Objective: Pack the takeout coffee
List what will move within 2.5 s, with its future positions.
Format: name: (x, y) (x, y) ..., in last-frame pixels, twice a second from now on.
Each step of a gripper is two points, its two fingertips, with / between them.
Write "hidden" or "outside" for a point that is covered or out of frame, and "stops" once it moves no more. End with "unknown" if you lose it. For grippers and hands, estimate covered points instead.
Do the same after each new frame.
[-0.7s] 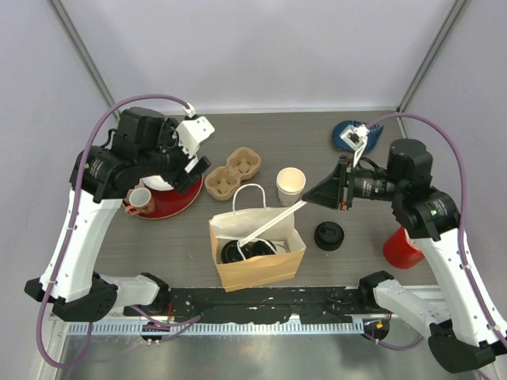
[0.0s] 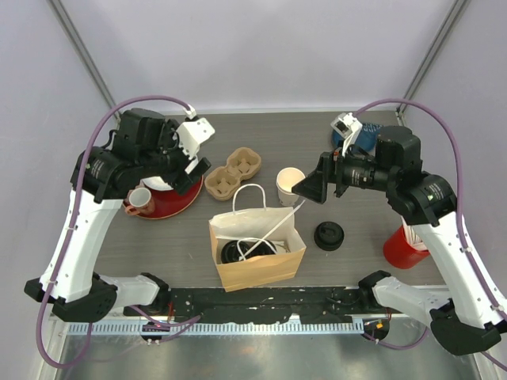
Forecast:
robot's left gripper: (180, 155)/(199, 179) (173, 157)/(196, 175) (150, 168)/(178, 172) (151, 179)/(178, 178) stops
robot's right gripper: (293, 189)/(308, 176) (307, 172)/(333, 165) (347, 155)/(376, 159) (344, 163)/(372, 165) stops

